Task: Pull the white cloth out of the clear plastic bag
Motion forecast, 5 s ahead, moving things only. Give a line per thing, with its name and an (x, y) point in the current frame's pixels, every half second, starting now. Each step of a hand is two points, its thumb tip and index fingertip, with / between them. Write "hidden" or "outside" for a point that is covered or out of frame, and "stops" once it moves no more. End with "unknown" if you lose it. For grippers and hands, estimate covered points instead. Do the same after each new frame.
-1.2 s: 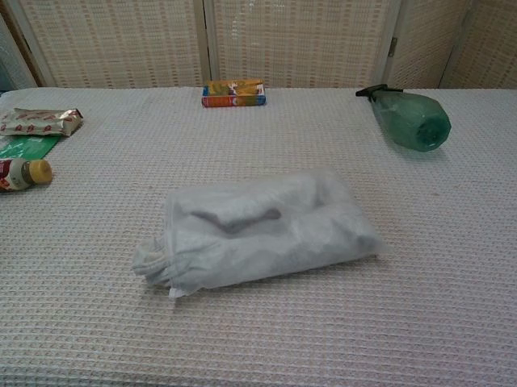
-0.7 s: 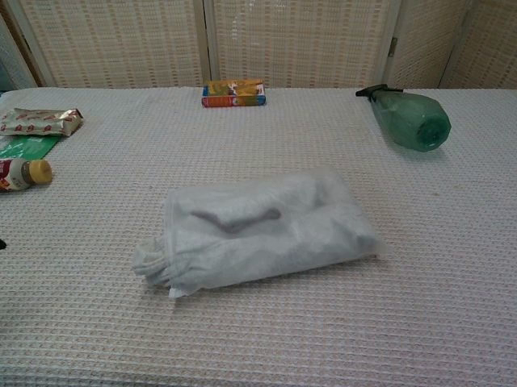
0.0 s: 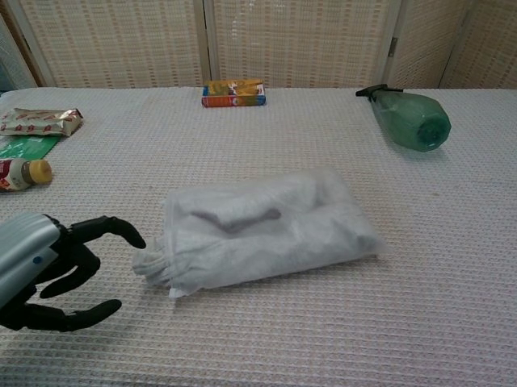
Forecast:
clear plastic bag: (269, 229) (269, 229) (269, 229) (269, 229) (269, 231) (270, 231) (270, 231) (270, 231) (270, 231) (269, 231) (279, 226)
left robot hand: (120, 303)/(145, 246) (149, 288)/(165, 252) (150, 277)/(159, 252) (155, 276)/(160, 262) (158, 285)/(164, 272) (160, 286)/(167, 273) (160, 284)/(167, 270) (159, 282)/(166, 268) (159, 282)/(167, 268) (158, 280)/(166, 266) (146, 268)/(152, 255)
right robot hand: outside outside outside outside (511, 281)/(485, 215) (451, 262)/(453, 235) (417, 253)/(426, 237) (394, 250)/(402, 238) (383, 249)/(390, 237) (373, 247)/(381, 237) (386, 235)/(393, 229)

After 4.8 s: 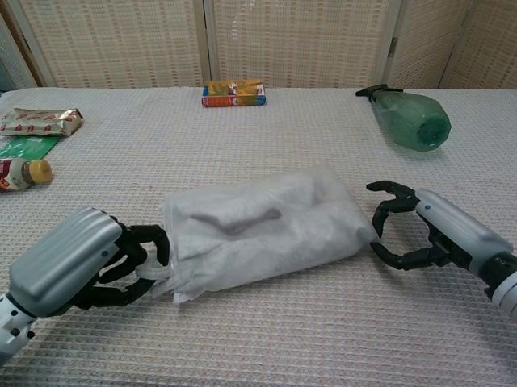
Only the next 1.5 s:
white cloth: (263, 232) (273, 225) (204, 232) (180, 236)
clear plastic bag: (267, 231) (297, 220) (356, 209) (383, 213)
left robot hand: (156, 277)/(164, 264) (131, 255)/(134, 242) (57, 214)/(63, 202) (40, 224)/(51, 162)
right robot hand: (371, 244)/(378, 238) (408, 222)/(414, 214) (470, 196)/(476, 188) outside

